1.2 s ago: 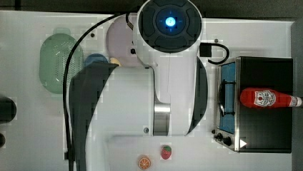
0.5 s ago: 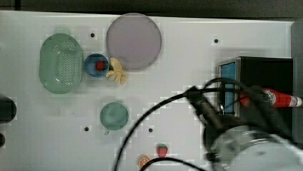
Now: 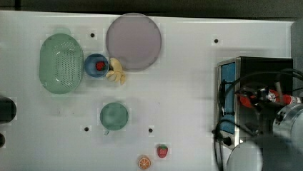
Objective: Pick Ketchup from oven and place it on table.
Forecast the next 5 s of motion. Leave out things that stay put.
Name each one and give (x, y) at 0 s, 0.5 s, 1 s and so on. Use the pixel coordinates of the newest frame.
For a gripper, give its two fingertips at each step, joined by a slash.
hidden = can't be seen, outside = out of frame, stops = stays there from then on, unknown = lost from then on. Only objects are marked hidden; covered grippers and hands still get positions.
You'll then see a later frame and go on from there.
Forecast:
red ketchup bottle: (269, 98) (269, 98) (269, 98) hidden (269, 98) hidden hidden (237, 45) hidden hidden (176, 85)
gripper: (254, 125)/(245, 94) (269, 119)/(264, 92) (276, 115)/(275, 89) (260, 119)/(259, 96) (258, 113)/(259, 96) (263, 114)/(262, 96) (262, 95)/(257, 73) (196, 68)/(183, 49) (160, 85)/(146, 71) (167, 103)/(157, 90) (172, 105)/(161, 91)

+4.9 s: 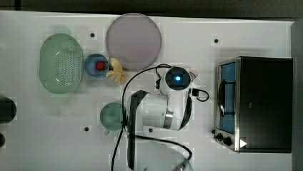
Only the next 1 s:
red ketchup bottle: (179, 85) (169, 85) hidden
gripper: (172, 104)/(163, 92) (166, 105)/(153, 90) (168, 78)/(151, 59)

